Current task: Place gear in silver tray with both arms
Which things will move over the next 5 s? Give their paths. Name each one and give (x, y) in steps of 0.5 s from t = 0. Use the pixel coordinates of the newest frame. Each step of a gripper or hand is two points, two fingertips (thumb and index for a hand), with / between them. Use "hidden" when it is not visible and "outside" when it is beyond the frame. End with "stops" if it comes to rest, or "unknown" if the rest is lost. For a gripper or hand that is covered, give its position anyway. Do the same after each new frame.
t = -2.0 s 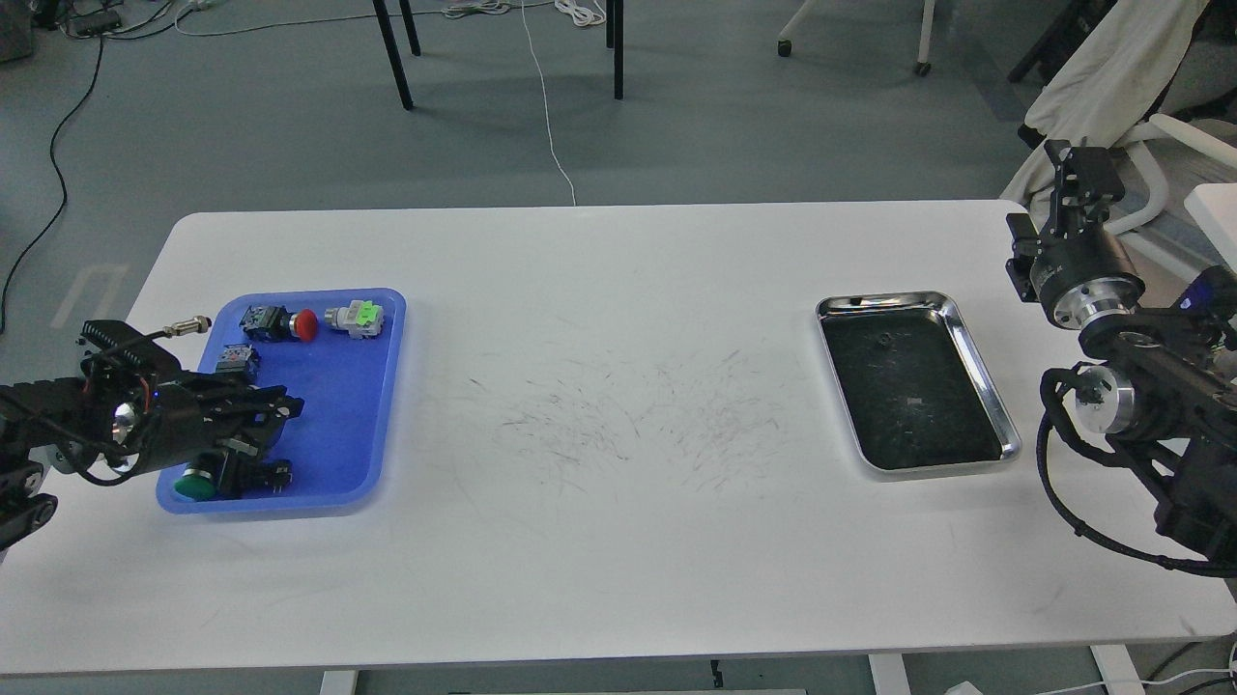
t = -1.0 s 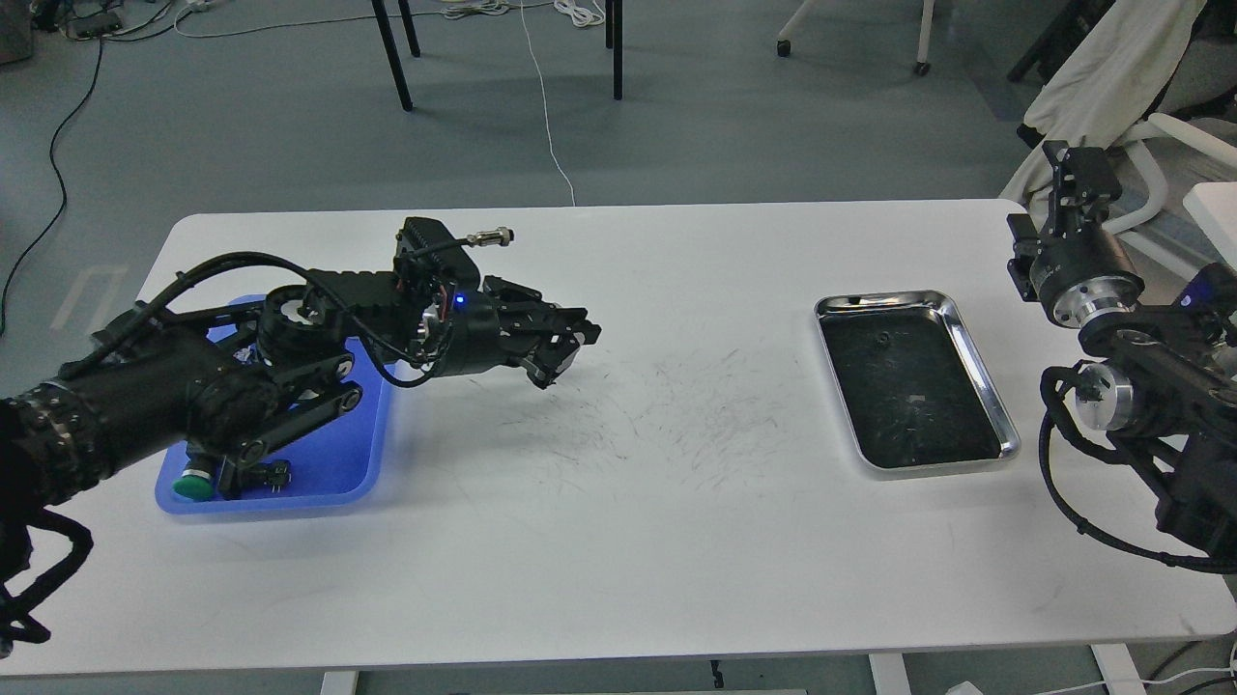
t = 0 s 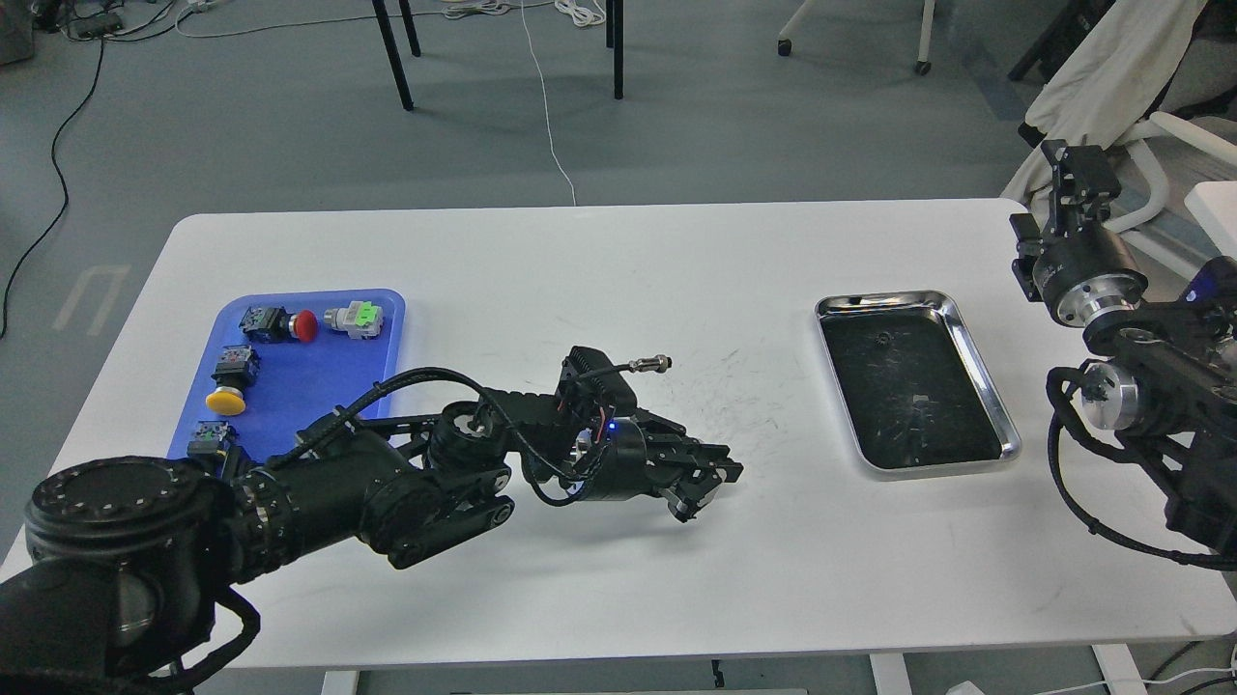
left robot hand: (725, 459)/(738, 471) (712, 450)/(727, 463) (703, 431)/(725, 451) (614, 281)/(649, 286) (382, 180)/(421, 145) (245, 224)/(247, 154) (213, 186)/(174, 107) (254, 206)/(213, 127) (251, 201)/(209, 124) (245, 200)/(203, 121) (241, 199)/(199, 120)
right robot hand: (1015, 216)/(1046, 143) (1015, 216)/(1030, 131) (1014, 214)/(1029, 130) (993, 179)/(1016, 104) (955, 119)/(959, 41) (821, 141)/(778, 96) (719, 271)/(689, 263) (719, 350)/(683, 414) (720, 397)/(699, 461) (720, 424)/(706, 479) (719, 437)/(711, 483)
robot's left gripper: (737, 468)/(735, 464) (725, 464)/(712, 449) (731, 462)/(711, 442) (661, 289)/(623, 281) (409, 141)/(373, 178) (244, 153)/(244, 218) (166, 102)/(210, 176) (210, 130)/(251, 202) (205, 122)/(248, 194) (198, 121)/(242, 193) (194, 122)/(238, 194)
robot's right gripper: (1054, 146)/(1022, 213) (1054, 145)/(1023, 212) (1053, 145)/(1022, 212) (1024, 107)/(1000, 177) (966, 37)/(964, 107) (781, 100)/(823, 135) (699, 273)/(753, 252) (696, 424)/(728, 365) (701, 498)/(717, 436) (721, 498)/(730, 448) (726, 486)/(732, 447)

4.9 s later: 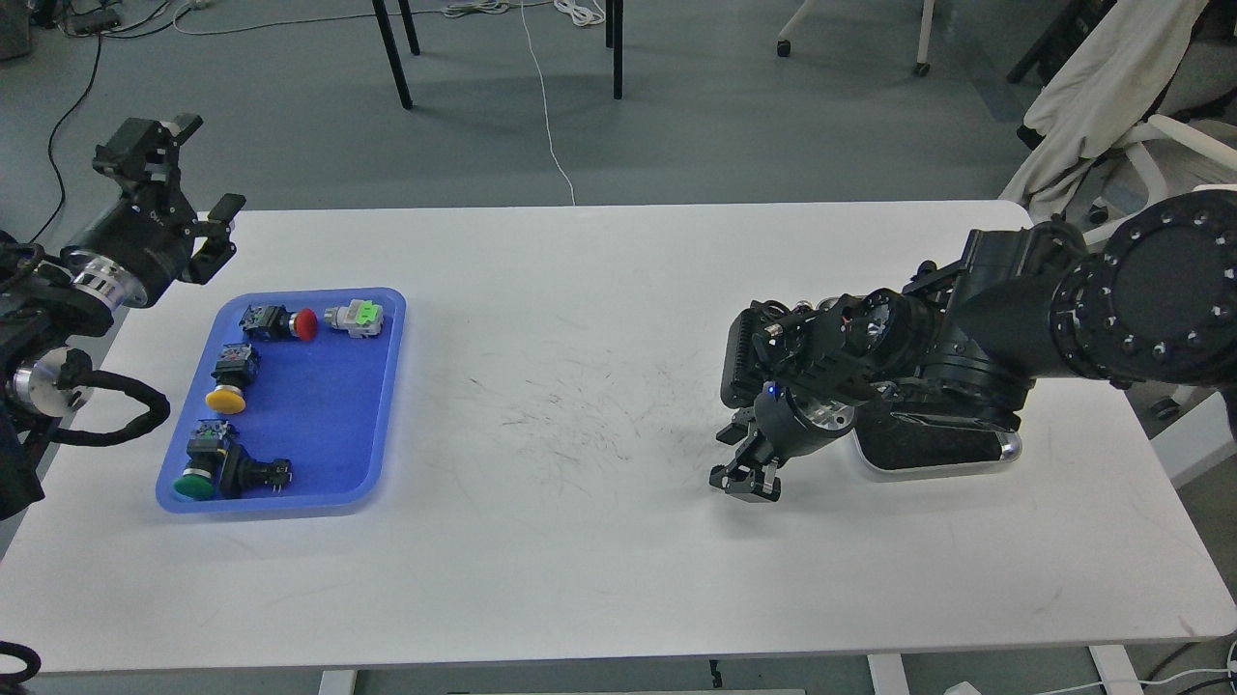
small black gear: (719, 475) (719, 475) (719, 475) hidden hidden hidden hidden hidden hidden (901, 402) (901, 402)
right robot hand: (719, 436)/(711, 483) (717, 439)/(708, 483) (715, 442)/(707, 481) (716, 450)/(710, 477) (715, 437)/(709, 456) (784, 315)/(775, 331) (861, 344)/(853, 360) (920, 388)/(914, 405) (902, 378)/(898, 396) (894, 257)/(874, 250) (998, 191)/(993, 134)
robot's right gripper: (726, 486)/(732, 447) (723, 488)/(729, 449) (722, 483)/(727, 454) (726, 484)/(729, 467) (726, 459)/(726, 457) (774, 329)/(775, 328) (907, 353)/(908, 351) (920, 406)/(926, 399) (900, 402)/(939, 365) (871, 247)/(928, 241) (1011, 99)/(1028, 157)

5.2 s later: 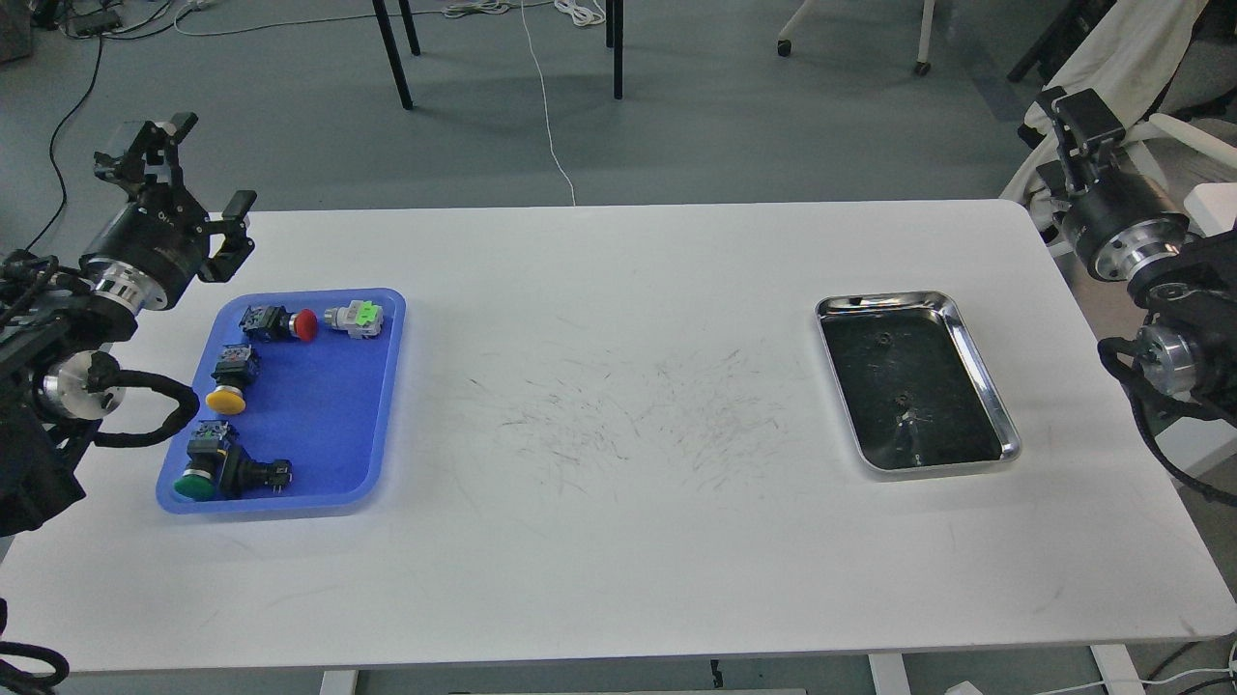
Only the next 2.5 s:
left robot hand: (253, 193)/(195, 118) (276, 187)/(209, 114) (283, 189)/(215, 115) (291, 213)/(231, 136) (278, 216)/(217, 139) (275, 202)/(210, 127)
right robot hand: (1042, 172)/(1044, 97) (980, 153)/(1013, 73) (926, 176)/(967, 93) (909, 187)/(961, 103) (904, 192)/(956, 109) (914, 178)/(970, 92)
robot's left gripper: (194, 121)/(252, 190) (208, 118)/(274, 185) (211, 117)/(278, 183) (230, 147)/(288, 216) (214, 145)/(273, 213) (209, 128)/(274, 196)
robot's right gripper: (1058, 94)/(1052, 163) (1009, 70)/(989, 146) (976, 90)/(932, 167) (961, 115)/(913, 192) (962, 114)/(912, 190) (982, 89)/(926, 166)

